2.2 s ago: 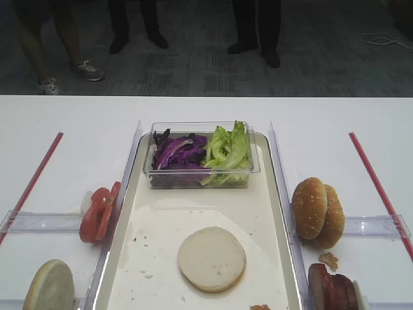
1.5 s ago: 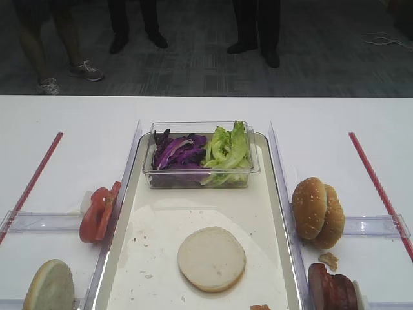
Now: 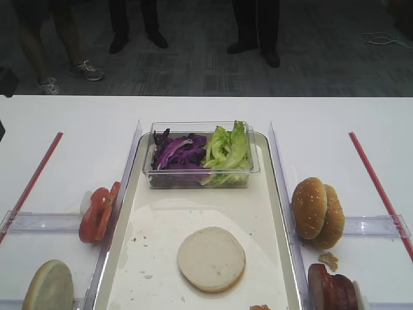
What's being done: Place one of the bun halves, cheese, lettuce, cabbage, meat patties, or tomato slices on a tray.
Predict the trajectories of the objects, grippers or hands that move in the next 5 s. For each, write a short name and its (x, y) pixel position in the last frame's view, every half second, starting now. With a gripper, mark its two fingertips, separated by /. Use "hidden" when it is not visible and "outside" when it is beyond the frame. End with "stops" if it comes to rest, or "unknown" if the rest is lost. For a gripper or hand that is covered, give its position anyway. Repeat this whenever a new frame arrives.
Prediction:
red tomato slice: (106, 212) (106, 212) (106, 212) (106, 212) (106, 212) (106, 212) (106, 212) (106, 212) (103, 212) (103, 202) (103, 186)
robot's left gripper: outside outside/(19, 142) (9, 146)/(30, 146) (56, 158)/(77, 158) (90, 182)/(109, 184) (102, 194)/(120, 195) (107, 205)/(125, 206) (103, 207)/(119, 209) (107, 209)/(109, 210) (109, 202)/(110, 202) (105, 191)/(106, 191)

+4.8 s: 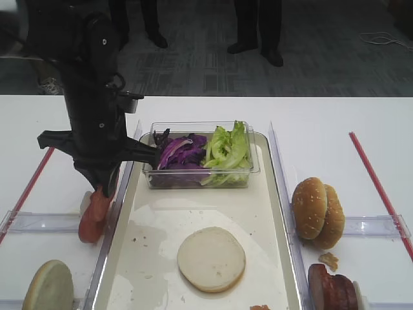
red tomato slice: (103, 192) (101, 172) (109, 186) (148, 214) (179, 233) (204, 247) (221, 254) (219, 248) (218, 251) (216, 253) (214, 255)
robot's left gripper: (106, 192)/(107, 192) (104, 171)/(105, 171) (113, 182)/(114, 182) (145, 219)/(145, 219) (197, 235)/(198, 234) (223, 249)/(223, 249) (227, 252)/(228, 251) (225, 247)/(225, 247) (224, 253)/(224, 252) (221, 254)/(227, 250) (218, 256)/(227, 251)

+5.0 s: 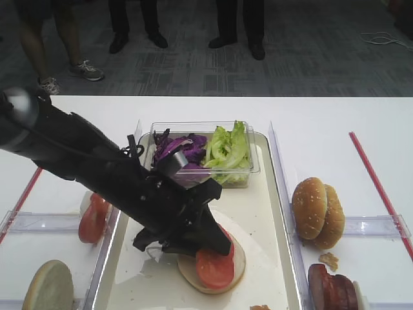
red tomato slice: (214, 255) (211, 257) (208, 259) stops
robot's left gripper: (218, 256)/(228, 251) (210, 256)/(221, 251) (196, 262)/(207, 258) (185, 250)/(196, 247) (173, 221)/(186, 220) (156, 179)/(170, 179) (131, 156)/(145, 157) (63, 149)/(78, 149) outside/(11, 157) outside outside

